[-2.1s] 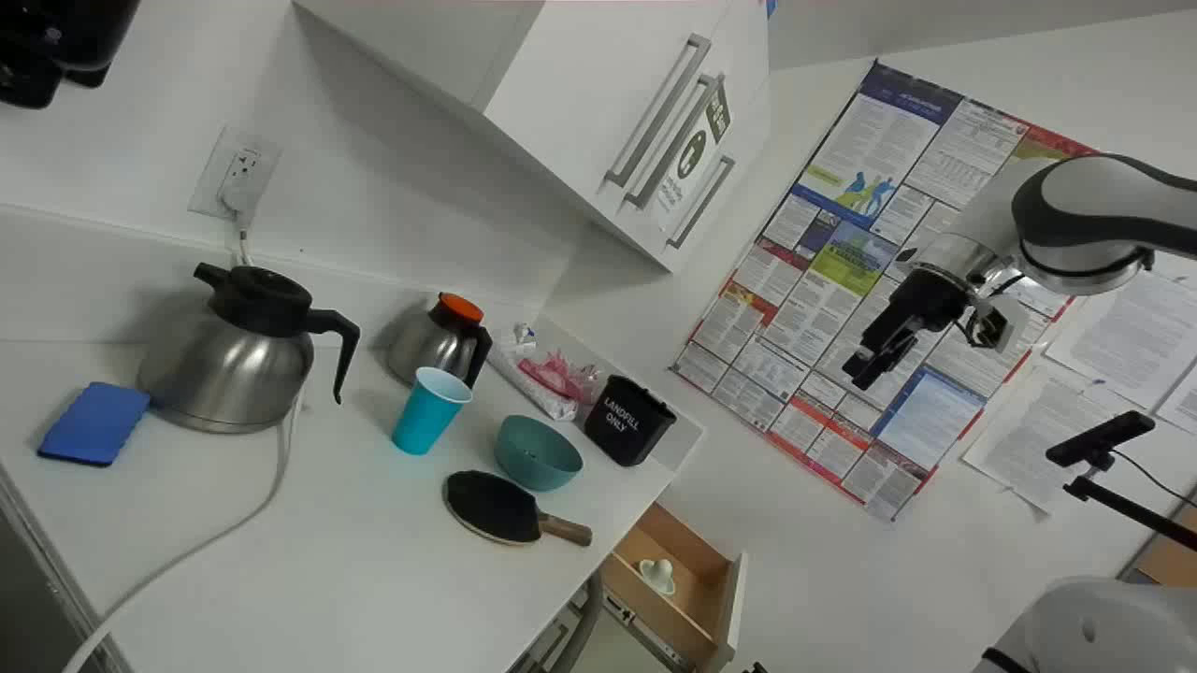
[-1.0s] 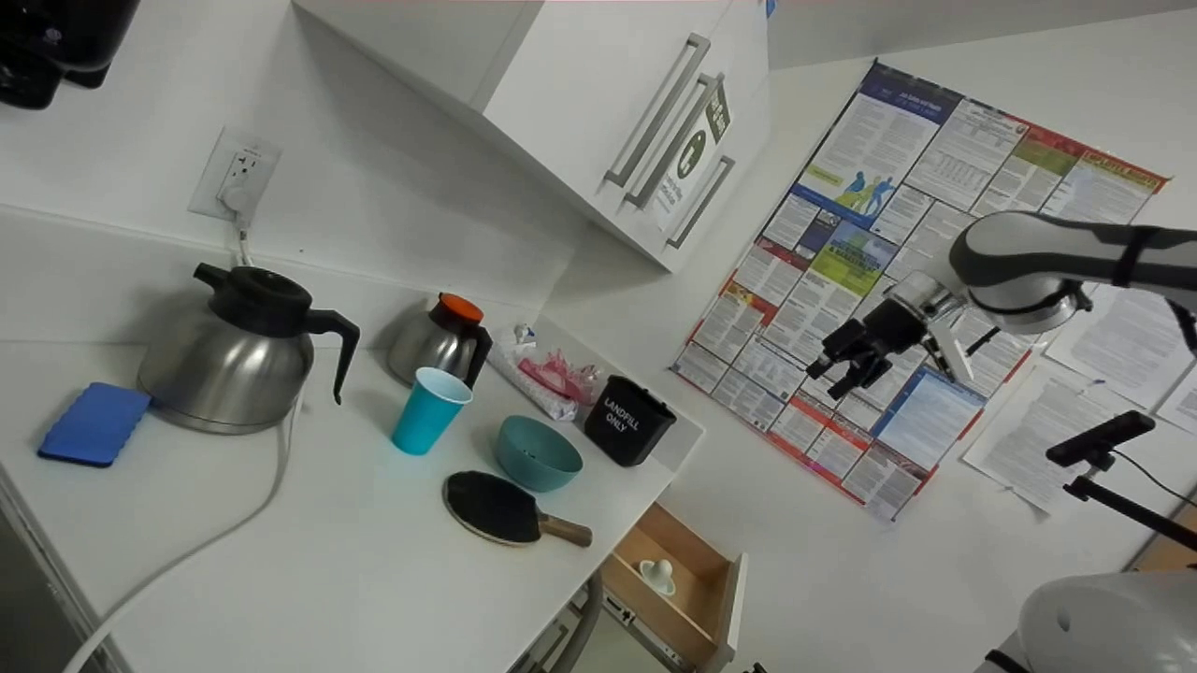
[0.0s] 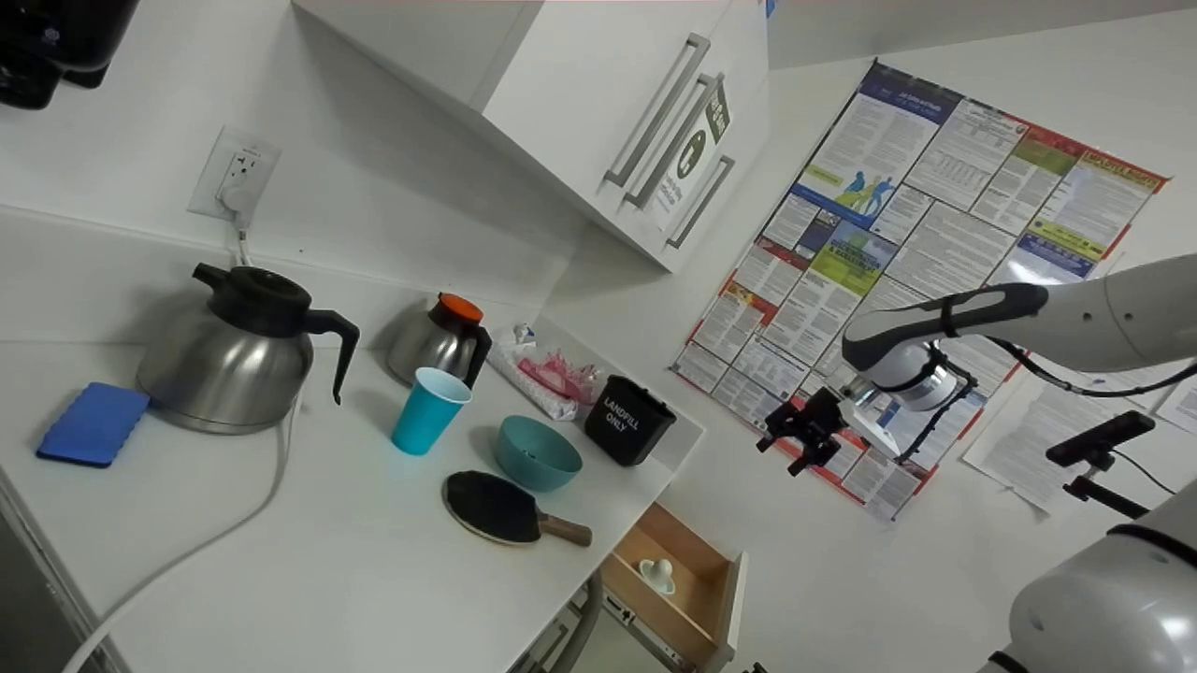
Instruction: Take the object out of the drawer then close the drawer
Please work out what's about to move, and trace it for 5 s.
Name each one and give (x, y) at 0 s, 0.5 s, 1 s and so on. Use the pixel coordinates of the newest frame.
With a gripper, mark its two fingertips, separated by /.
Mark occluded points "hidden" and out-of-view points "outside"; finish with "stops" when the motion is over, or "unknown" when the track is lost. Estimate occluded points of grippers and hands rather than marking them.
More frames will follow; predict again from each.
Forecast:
gripper: (788, 470)/(760, 449) (775, 489)/(746, 463) (753, 526)/(721, 500) (732, 543)/(700, 518) (725, 549)/(694, 525) (718, 563)/(686, 540) (705, 576)/(672, 553) (694, 576)/(662, 555) (681, 575)/(651, 553) (668, 577)/(645, 560) (664, 576)/(648, 564)

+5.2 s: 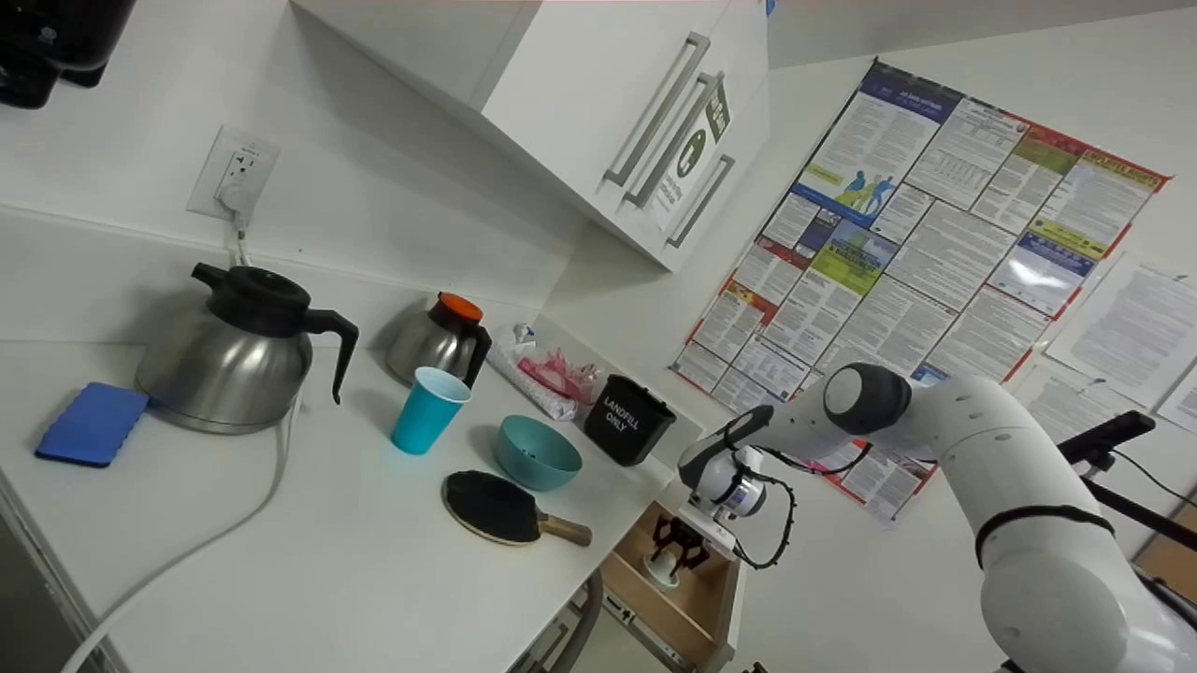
white round-based object with knob handle: (664, 566) (676, 541) (673, 497) (649, 467) (626, 477) (616, 485) stops
gripper: (670, 571)/(654, 559) (691, 551)/(674, 540) (685, 494)/(669, 484) (655, 461)/(641, 450) (633, 479)/(618, 469) (633, 481)/(609, 466) (676, 488)/(648, 469) (746, 526)/(718, 501) (778, 569)/(753, 540) (782, 594)/(755, 564) (790, 607)/(767, 571)

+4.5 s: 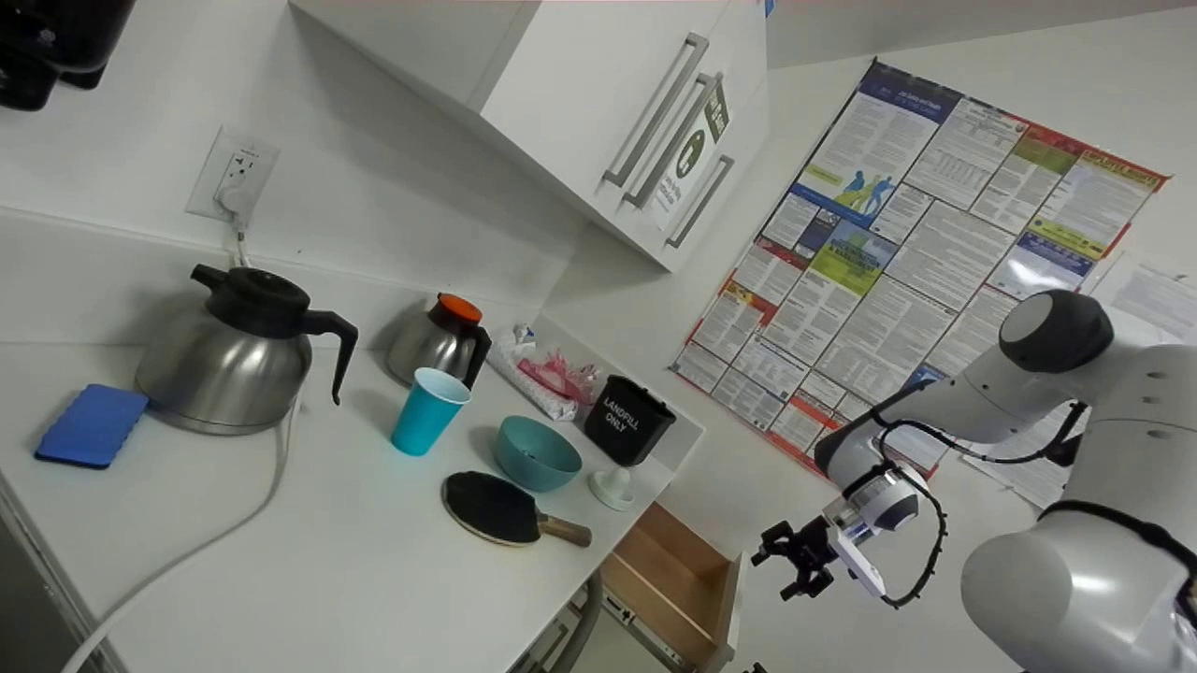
wooden drawer with white front: (670, 591) (670, 591) (670, 591) (670, 591) (670, 591) (670, 591) (661, 584) (646, 573) (621, 552) (600, 534) (591, 525)
gripper: (782, 594)/(755, 564) (789, 605)/(766, 569) (802, 629)/(787, 589) (783, 630)/(778, 612) (766, 628)/(766, 627) (757, 625)/(757, 624) (729, 607)/(729, 606) (710, 592)/(709, 591) (679, 560)/(679, 560) (651, 535)/(651, 535) (638, 530)/(638, 530)

